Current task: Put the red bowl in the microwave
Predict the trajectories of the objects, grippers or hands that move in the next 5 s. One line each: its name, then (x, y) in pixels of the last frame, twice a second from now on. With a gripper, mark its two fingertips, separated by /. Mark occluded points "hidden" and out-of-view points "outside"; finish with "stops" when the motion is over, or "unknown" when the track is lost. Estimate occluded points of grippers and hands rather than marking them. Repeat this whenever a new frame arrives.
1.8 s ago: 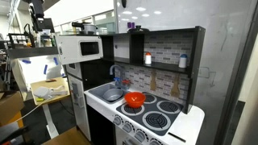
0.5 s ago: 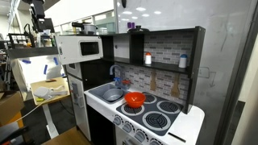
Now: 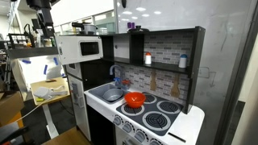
gripper: (52, 36)/(48, 37) (53, 42)/(48, 41) (50, 54)/(48, 51) (57, 64)/(58, 60) (57, 64)/(58, 60) (57, 64)/(58, 60) (68, 70)/(66, 65) (93, 79)/(85, 73) (114, 80)/(102, 75) (126, 84)/(115, 78) (127, 92)/(119, 84)

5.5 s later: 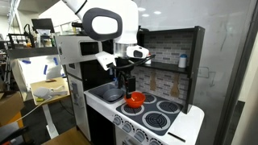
gripper: (129, 98)/(121, 88) (129, 98)/(121, 88) (129, 98)/(121, 88) (129, 98)/(121, 88) (129, 99)/(122, 88) (130, 101)/(125, 89) (138, 110)/(133, 96) (142, 108)/(138, 95) (142, 108)/(138, 95) (142, 109)/(138, 96) (141, 107)/(139, 101)

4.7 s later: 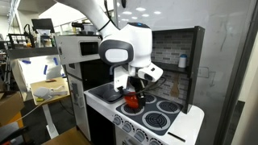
red bowl: (135, 99) (135, 99) (137, 98) (128, 95) (114, 90) (106, 86) (100, 80) (98, 77) (97, 75) stops
gripper: (141, 108)/(138, 98) (140, 106)/(139, 102) (139, 105)/(139, 104) (131, 101)/(131, 100) (116, 97)/(115, 96) (107, 91)/(107, 90) (100, 84)/(100, 83) (93, 80)/(94, 79) stops

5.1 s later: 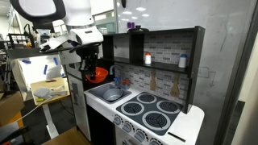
red bowl: (97, 75) (97, 75) (98, 72) (100, 68) (102, 64) (106, 60) (111, 55) (114, 53) (115, 54) (117, 54) (119, 54)
gripper: (94, 79)/(94, 78) (94, 79)/(94, 78) (94, 78)/(95, 77) (94, 71)/(95, 71) (98, 68)/(99, 67) (106, 62)/(107, 62) (111, 57)/(112, 56) (111, 55)/(111, 54) (114, 56)/(114, 56) (117, 56)/(117, 56) (119, 56)/(119, 55)

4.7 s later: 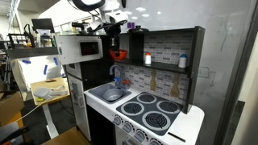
gripper: (118, 56)/(119, 55) (120, 56)/(120, 55) (121, 56)/(121, 55) (121, 56)/(121, 55) (120, 59)/(121, 54) (121, 61)/(122, 53) (118, 59)/(120, 49) (105, 56)/(108, 45) (94, 65)/(98, 53) (92, 73)/(96, 61) (93, 77)/(94, 66)

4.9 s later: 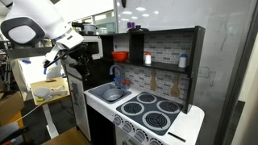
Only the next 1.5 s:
gripper: (92, 76)/(94, 65) (97, 81)/(95, 71) (95, 83)/(89, 74) (88, 77)/(80, 71)

